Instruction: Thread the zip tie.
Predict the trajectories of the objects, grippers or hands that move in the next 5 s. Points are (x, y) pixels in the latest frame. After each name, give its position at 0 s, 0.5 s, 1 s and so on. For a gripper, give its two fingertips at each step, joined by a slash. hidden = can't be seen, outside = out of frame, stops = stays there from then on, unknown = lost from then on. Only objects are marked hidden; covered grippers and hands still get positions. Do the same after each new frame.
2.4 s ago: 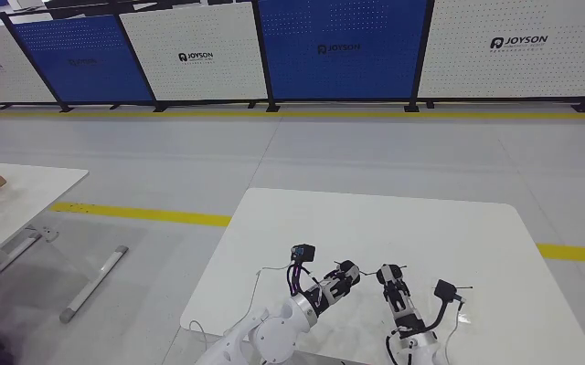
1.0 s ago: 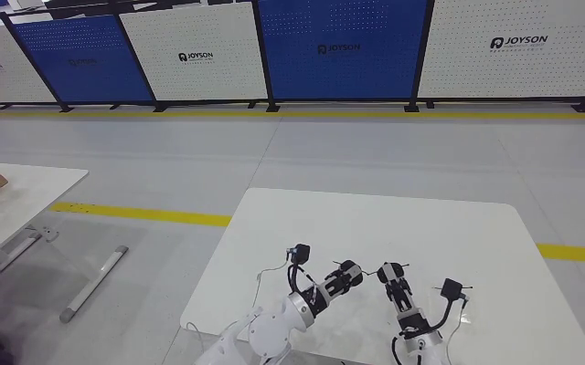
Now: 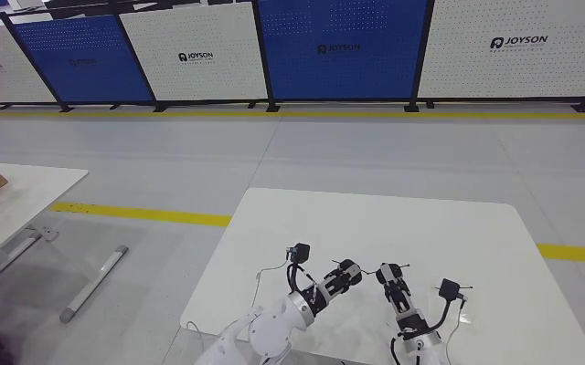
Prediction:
robot's left gripper: (360, 264)/(360, 264) (358, 261)/(358, 261) (360, 262)/(361, 262) (363, 267)/(363, 267) (358, 265)/(366, 264) (358, 265)/(368, 265) (364, 266)/(365, 266) (366, 266)/(367, 266) (369, 269)/(370, 269) (370, 269)/(370, 270) (349, 267)/(379, 271)

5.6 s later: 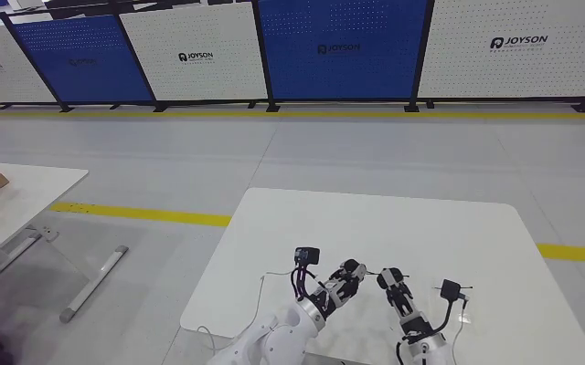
black zip tie: (358, 269) (357, 270) (356, 270) (355, 271) (356, 272) (355, 271) (347, 263) (343, 260) (340, 259) (343, 260) (349, 261)
black zip tie: (388, 275) (386, 275) (384, 274) (384, 274) (383, 275) (382, 275) (372, 265) (365, 262) (359, 260) (363, 261) (368, 262)
robot's left gripper: (362, 263)/(368, 264) (366, 265)/(366, 265) (362, 264)/(367, 265) (359, 265)/(370, 266) (367, 267)/(367, 268) (365, 266)/(366, 267) (356, 256)/(356, 256) (355, 256)/(356, 256) (349, 253)/(349, 253) (357, 255)/(357, 255) (360, 257)/(360, 257)
robot's right gripper: (383, 268)/(383, 268) (380, 268)/(381, 268) (378, 268)/(378, 268) (379, 268)/(379, 268) (378, 268)/(379, 268) (378, 268)/(379, 268) (381, 272)/(389, 280) (384, 271)/(396, 278) (384, 277)/(421, 274) (378, 284)/(416, 274) (374, 288)/(411, 275)

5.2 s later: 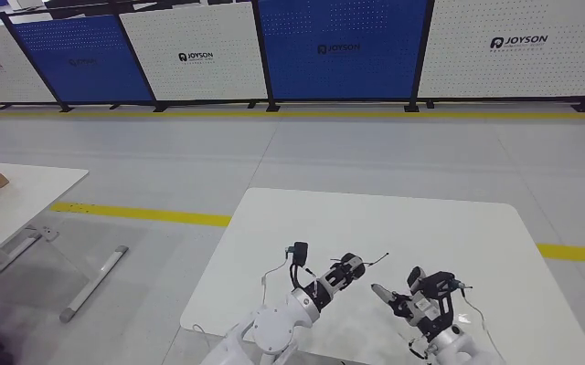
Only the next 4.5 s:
black zip tie: (351, 262) (352, 263) (357, 266) (361, 268) (362, 269) (363, 269) (364, 269) (363, 268) stops
black zip tie: (370, 263) (373, 265) (379, 268) (384, 270) (385, 271) (382, 272) (382, 271) (382, 270) stops
robot's left gripper: (361, 256)/(361, 256) (365, 259)/(365, 259) (368, 260)/(368, 260) (373, 263)/(373, 263) (374, 265)/(374, 265) (375, 265)/(375, 265) (377, 263)/(378, 263) (377, 262)/(377, 262) (376, 261)/(376, 261) (369, 256)/(369, 256)
robot's right gripper: (372, 286)/(411, 270) (368, 284)/(406, 271) (369, 277)/(384, 271) (371, 274)/(381, 271) (372, 273)/(378, 270) (376, 271)/(376, 270) (374, 271)/(374, 271) (373, 272)/(373, 272) (372, 273)/(372, 273) (372, 270)/(393, 263)

